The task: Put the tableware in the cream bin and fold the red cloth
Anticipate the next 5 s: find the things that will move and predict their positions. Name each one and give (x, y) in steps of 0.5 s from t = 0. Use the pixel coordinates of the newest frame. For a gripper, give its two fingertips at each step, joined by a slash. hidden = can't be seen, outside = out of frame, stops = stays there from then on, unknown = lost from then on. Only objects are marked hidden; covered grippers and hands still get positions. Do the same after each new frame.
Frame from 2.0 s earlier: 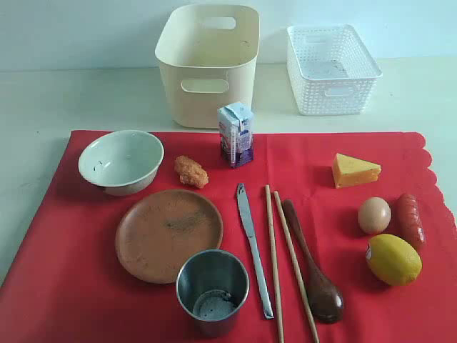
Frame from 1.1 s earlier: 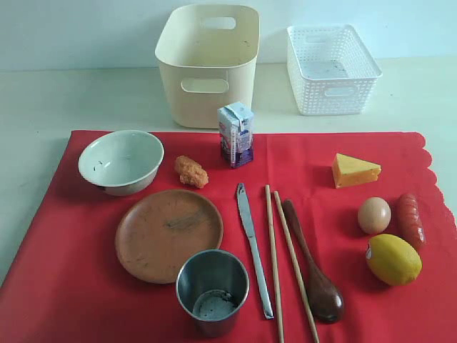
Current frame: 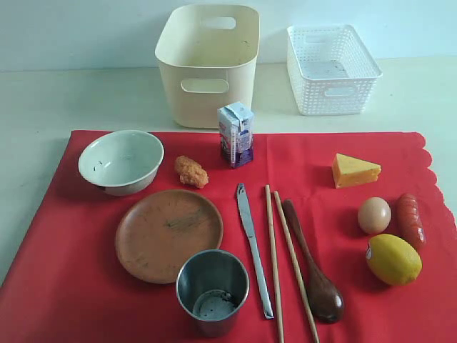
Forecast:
brown egg: (374, 216) (374, 216) (374, 216) (374, 216) (374, 216) (373, 216) (370, 216) (366, 194) (352, 115) (328, 58) (327, 60)
robot's right gripper: outside outside outside (359, 154)/(382, 155) (327, 168)/(381, 159) (346, 207)/(401, 200) (346, 221)/(380, 218) (345, 204)/(377, 202) (331, 106)/(363, 106) (307, 51)/(335, 49) (309, 53)/(340, 52)

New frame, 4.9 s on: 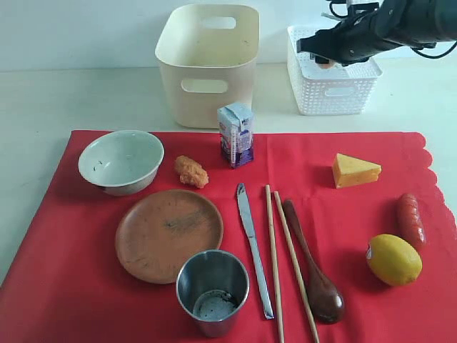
brown egg: (326, 58) (333, 68) (334, 72) stops
red sausage: (411, 222) (411, 222) (411, 222) (411, 222) (411, 222) (406, 221) (405, 212) (410, 199) (410, 142) (393, 81) (358, 64)
robot's right gripper: (311, 55)/(337, 54) (300, 59)/(339, 61) (343, 41)/(356, 40) (390, 105)/(390, 105) (400, 198)/(413, 199) (384, 207)/(422, 208) (381, 215)/(406, 216) (386, 213)/(411, 215) (388, 129)/(414, 131) (373, 63)/(397, 65) (341, 42)/(362, 44)

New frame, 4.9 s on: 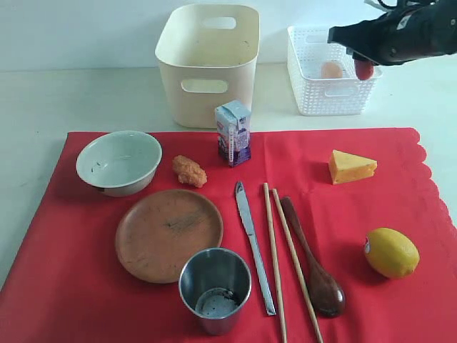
red sausage: (363, 63) (336, 70) (314, 76) (306, 77) stops
yellow lemon: (391, 252) (391, 252) (391, 252) (391, 252) (391, 252) (391, 252) (389, 251) (388, 250) (386, 249) (380, 235) (358, 153)
robot's right gripper: (347, 49)/(368, 51) (323, 36)/(341, 38) (312, 43)/(349, 47) (350, 35)/(362, 36) (389, 57)/(390, 57) (397, 149)/(398, 149) (363, 208)/(388, 206) (360, 246)/(410, 239) (355, 253)/(402, 246) (356, 250)/(400, 244) (332, 120)/(374, 108)

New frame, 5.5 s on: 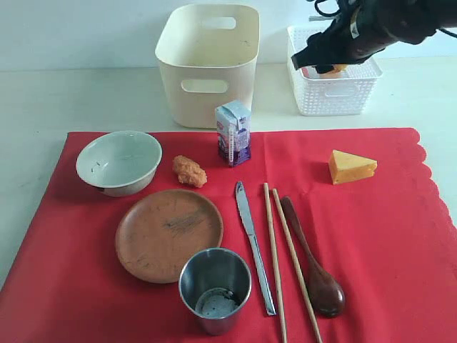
brown egg: (332, 71) (331, 70) (331, 69) (333, 66) (335, 61) (332, 61) (328, 62) (326, 62) (327, 62) stops
yellow lemon: (331, 59) (327, 68) (323, 76) (320, 82) stops
robot's right gripper: (311, 61)/(347, 47) (314, 59)/(346, 48) (308, 61)/(339, 51) (306, 50)/(344, 40) (364, 23)/(400, 16) (386, 38)/(386, 38) (385, 103)/(385, 103) (407, 173)/(407, 173) (401, 191)/(411, 192) (338, 150)/(387, 146) (323, 164)/(373, 149)

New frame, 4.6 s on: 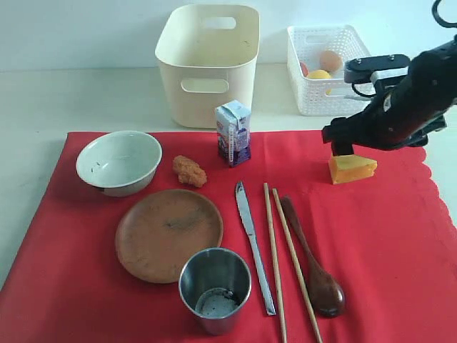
yellow lemon: (318, 81) (318, 81) (318, 81) (318, 81) (318, 81) (318, 81) (318, 81) (318, 81) (327, 83) (336, 86) (338, 87)
yellow cheese wedge: (351, 167) (351, 167) (352, 167) (361, 169) (367, 174) (369, 138) (359, 67) (340, 42) (321, 55) (317, 69) (324, 71)
robot's right gripper: (334, 149)/(384, 144) (323, 164)/(372, 149) (322, 162)/(369, 148) (335, 153)/(371, 145) (333, 178)/(373, 166) (338, 151)/(371, 143) (325, 52)/(359, 48) (305, 9)/(336, 5) (299, 40)/(331, 40) (305, 32)/(341, 37) (355, 48)/(356, 48)

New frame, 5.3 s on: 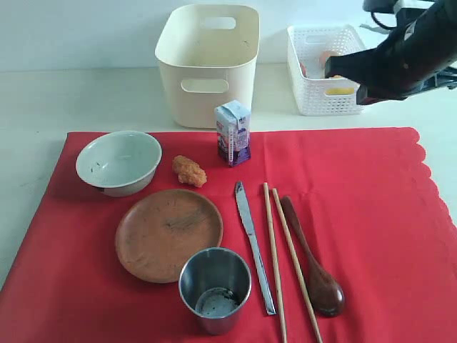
fried chicken piece: (190, 171) (190, 171) (190, 171) (190, 171) (190, 171) (192, 171) (199, 154) (218, 104) (271, 80) (314, 106) (307, 118)
robot's right gripper: (358, 99)/(359, 99) (265, 146)/(266, 146) (211, 197)/(241, 183) (174, 182)/(211, 165) (165, 171)/(198, 151) (178, 170)/(196, 156) (197, 145)/(197, 145) (204, 90)/(204, 90) (280, 17)/(280, 17) (332, 38)/(332, 38) (307, 77)/(352, 79)

